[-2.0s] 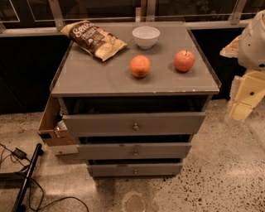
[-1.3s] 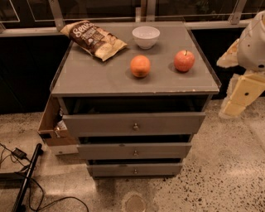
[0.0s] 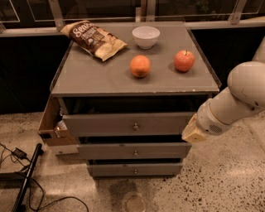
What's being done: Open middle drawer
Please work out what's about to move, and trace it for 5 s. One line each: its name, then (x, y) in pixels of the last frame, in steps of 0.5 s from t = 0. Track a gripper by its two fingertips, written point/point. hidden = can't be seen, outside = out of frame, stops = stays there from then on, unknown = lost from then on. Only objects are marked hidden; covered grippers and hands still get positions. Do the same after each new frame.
robot gripper: (183, 135)/(183, 139) (180, 140)/(181, 144) (178, 145)/(178, 149) (174, 149)/(174, 154) (171, 152)/(171, 156) (169, 154)/(170, 158) (169, 157)/(170, 161) (174, 147)/(171, 177) (175, 142)/(171, 182) (172, 141)/(169, 181) (168, 139)/(166, 179)

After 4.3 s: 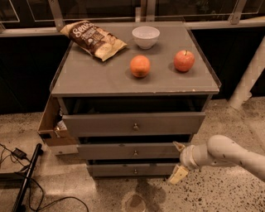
gray wooden drawer: (135, 148) (135, 148) (135, 148) (135, 148) (135, 148) (135, 148) (135, 148) (135, 149) (135, 150) (135, 153) (135, 156)
robot gripper: (173, 142)/(170, 182) (170, 140)/(167, 180) (166, 138)/(164, 177) (163, 136)/(162, 175) (164, 135)/(162, 172) (164, 135)/(161, 171) (164, 135)/(161, 171) (164, 137)/(162, 173) (164, 137)/(162, 174) (167, 141)/(166, 177) (169, 146)/(170, 181)

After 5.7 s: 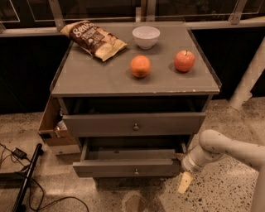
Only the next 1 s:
gray wooden drawer: (135, 159) (135, 163) (135, 165)
robot gripper: (175, 154)/(180, 192) (176, 163)/(187, 198) (179, 168)/(197, 202)

